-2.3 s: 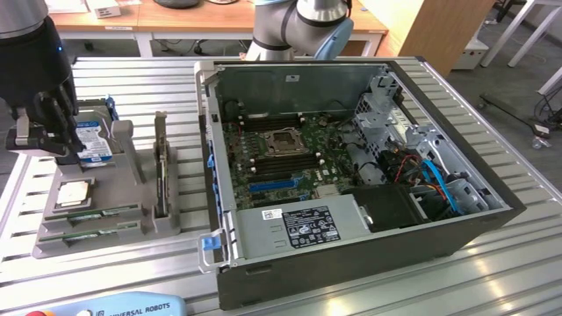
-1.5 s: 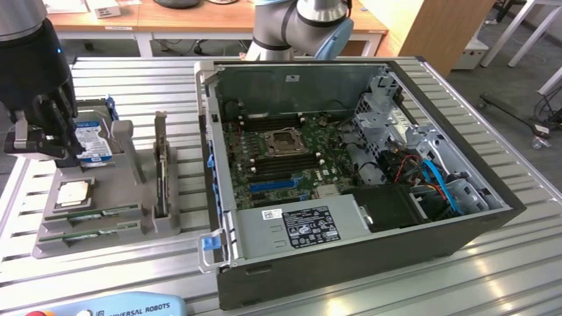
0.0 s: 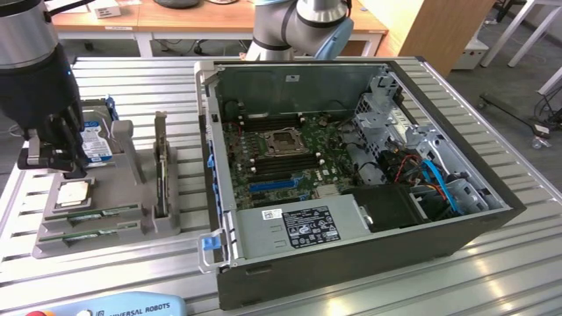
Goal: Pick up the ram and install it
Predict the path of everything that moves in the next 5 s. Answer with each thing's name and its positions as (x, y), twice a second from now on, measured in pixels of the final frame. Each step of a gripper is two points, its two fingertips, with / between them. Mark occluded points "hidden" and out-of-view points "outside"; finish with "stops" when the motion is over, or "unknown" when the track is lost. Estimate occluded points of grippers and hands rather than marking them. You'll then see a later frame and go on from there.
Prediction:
gripper: (80, 165)/(77, 175) (80, 166)/(77, 176) (80, 169)/(77, 179) (79, 173)/(76, 184) (78, 176)/(75, 187) (79, 178)/(76, 188) (81, 182)/(78, 192) (83, 186)/(80, 196) (85, 189)/(83, 200) (87, 193)/(85, 203) (88, 194)/(85, 205)

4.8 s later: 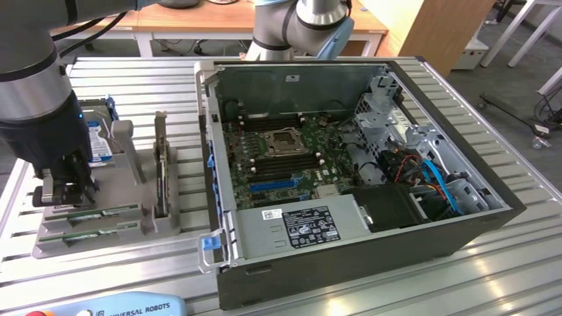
gripper: (88, 193)/(85, 203) (87, 197)/(84, 208) (87, 200)/(84, 210) (89, 203)/(86, 214) (91, 207)/(89, 217) (92, 209)/(90, 219) (92, 211)/(90, 222) (93, 214)/(91, 224) (95, 217)/(93, 228) (97, 220)/(95, 231) (98, 222)/(96, 233)

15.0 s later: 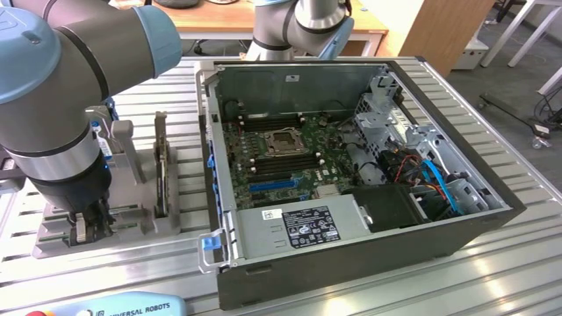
green RAM stick: (90, 234) (90, 234) (90, 234) (90, 234) (90, 234) (89, 234) (89, 233) (88, 231) (86, 229) (84, 227) (82, 225)
gripper: (105, 225)/(104, 235) (105, 227)/(104, 232) (105, 227)/(104, 232) (104, 229)/(104, 230) (104, 229)/(104, 230) (104, 229)/(104, 230) (104, 229)/(104, 229) (103, 227)/(103, 228) (102, 225)/(101, 226) (100, 223)/(100, 224) (98, 220)/(98, 221)

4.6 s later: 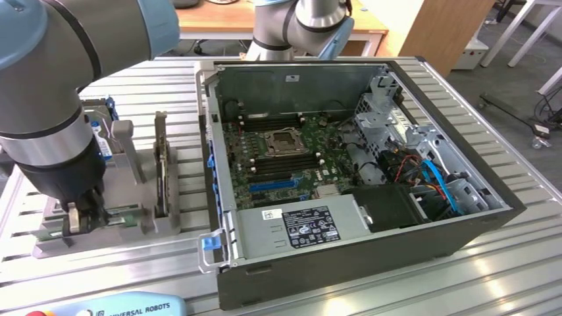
green RAM stick: (83, 226) (81, 224) (79, 222) (77, 219) (75, 217) (72, 214) (69, 210) (67, 207) (64, 204) (62, 201) (61, 198)
gripper: (100, 222)/(100, 223) (98, 219)/(98, 220) (96, 216)/(96, 217) (94, 213)/(94, 214) (92, 210)/(92, 211) (90, 207)/(90, 207) (88, 204)/(88, 205) (87, 201)/(86, 202) (85, 198)/(84, 199) (83, 196)/(83, 196) (81, 193)/(81, 194)

